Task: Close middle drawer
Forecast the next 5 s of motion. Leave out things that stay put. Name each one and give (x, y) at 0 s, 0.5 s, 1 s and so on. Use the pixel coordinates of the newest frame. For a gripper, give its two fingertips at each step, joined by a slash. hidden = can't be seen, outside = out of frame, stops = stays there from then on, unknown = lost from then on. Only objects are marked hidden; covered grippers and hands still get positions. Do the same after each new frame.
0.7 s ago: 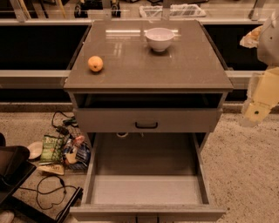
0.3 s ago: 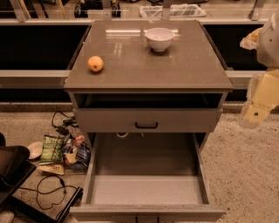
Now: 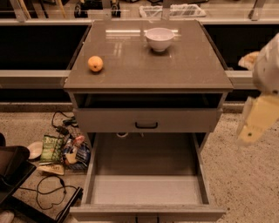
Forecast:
robot gripper: (238, 141)/(243, 145) (245, 186)/(251, 192) outside outside outside outside outside outside outside outside outside

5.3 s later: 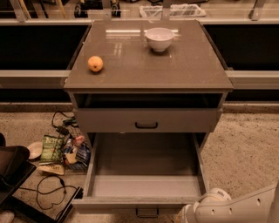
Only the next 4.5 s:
gray drawer with black handle: (146, 174) (146, 172) (146, 166) (146, 155) (146, 148) (146, 143) stops
robot gripper: outside outside (172, 207)/(175, 211) (170, 195)/(174, 199) (173, 182)/(177, 186) (176, 173)/(180, 176) (176, 168)/(180, 171) (177, 158)/(181, 162) (181, 159)/(185, 163) (187, 171)/(191, 175)

